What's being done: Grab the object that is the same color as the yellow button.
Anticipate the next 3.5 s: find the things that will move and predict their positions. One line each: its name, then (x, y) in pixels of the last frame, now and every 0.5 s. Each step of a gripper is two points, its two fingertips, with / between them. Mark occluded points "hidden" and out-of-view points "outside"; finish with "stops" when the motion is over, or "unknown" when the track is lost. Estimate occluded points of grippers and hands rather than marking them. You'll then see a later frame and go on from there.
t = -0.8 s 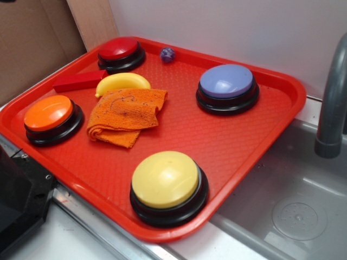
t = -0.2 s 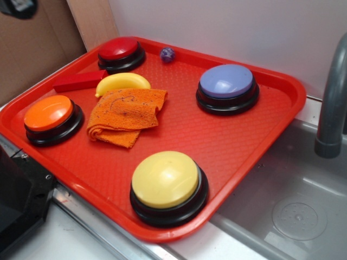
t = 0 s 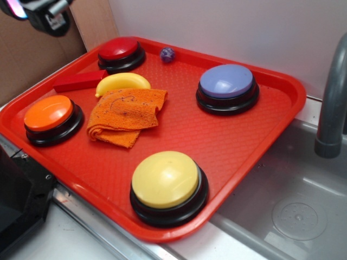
yellow toy banana: (123, 83) (123, 83) (123, 83) (125, 80) (131, 79) (138, 76) (126, 67) (117, 19)
robot's right gripper: (30, 17)/(59, 27) (79, 42)/(102, 57) (99, 72)/(117, 86) (112, 75)/(130, 91) (123, 78)/(139, 94) (130, 83)/(140, 93) (116, 75)/(129, 81) (98, 23)/(118, 25)

